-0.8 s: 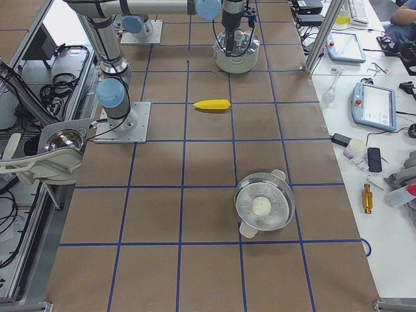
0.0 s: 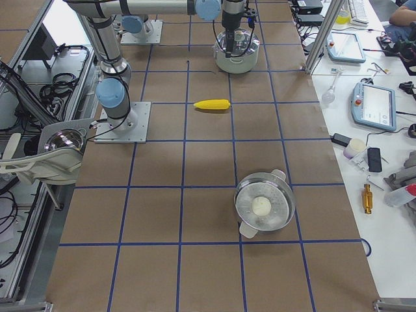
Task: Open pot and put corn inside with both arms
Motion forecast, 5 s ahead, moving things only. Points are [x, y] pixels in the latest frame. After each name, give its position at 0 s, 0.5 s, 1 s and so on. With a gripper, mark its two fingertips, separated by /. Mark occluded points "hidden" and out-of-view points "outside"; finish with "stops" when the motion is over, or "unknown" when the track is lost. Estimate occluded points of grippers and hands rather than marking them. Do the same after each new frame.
left gripper: [229, 55]/[229, 51] [229, 55]/[229, 51] [229, 55]/[229, 51] [229, 55]/[229, 51] [229, 55]/[229, 50] [228, 54]/[228, 50] [229, 58]/[229, 53] [232, 68]/[232, 63] [226, 87]/[226, 82] [219, 99]/[219, 94] [217, 103]/[217, 97]

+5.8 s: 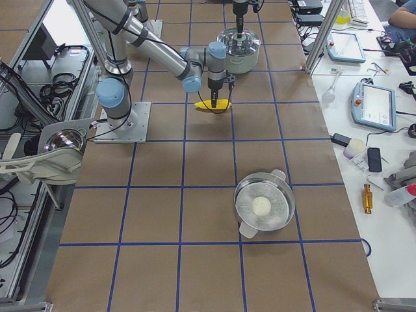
yellow corn cob: [213, 105] [228, 88] [244, 71] [248, 55] [248, 38] [245, 38] [242, 42] [240, 48] [239, 51] stops
glass pot lid: [239, 40] [235, 29] [232, 18] [229, 16] [226, 17] stops
left gripper: [214, 108]/[214, 102] [229, 91]/[229, 86] [244, 74]/[243, 69] [247, 57]/[247, 53] [247, 41]/[247, 36] [245, 40]/[245, 35] [243, 44]/[243, 39] [247, 43]/[247, 39] [247, 45]/[247, 40] [240, 49]/[239, 44] [232, 53]/[232, 49]
right gripper: [240, 36]/[240, 33] [236, 25]/[236, 22] [233, 14]/[233, 11] [230, 12]/[230, 9] [226, 13]/[226, 10] stops

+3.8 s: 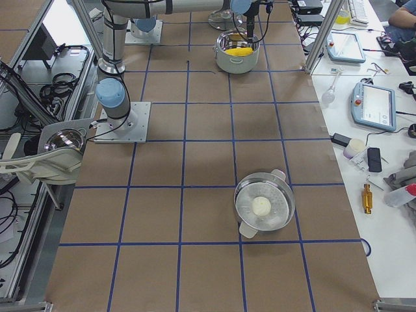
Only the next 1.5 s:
left gripper: [250, 43]/[250, 38] [243, 47]/[242, 43] [235, 52]/[235, 47] [227, 56]/[227, 52]

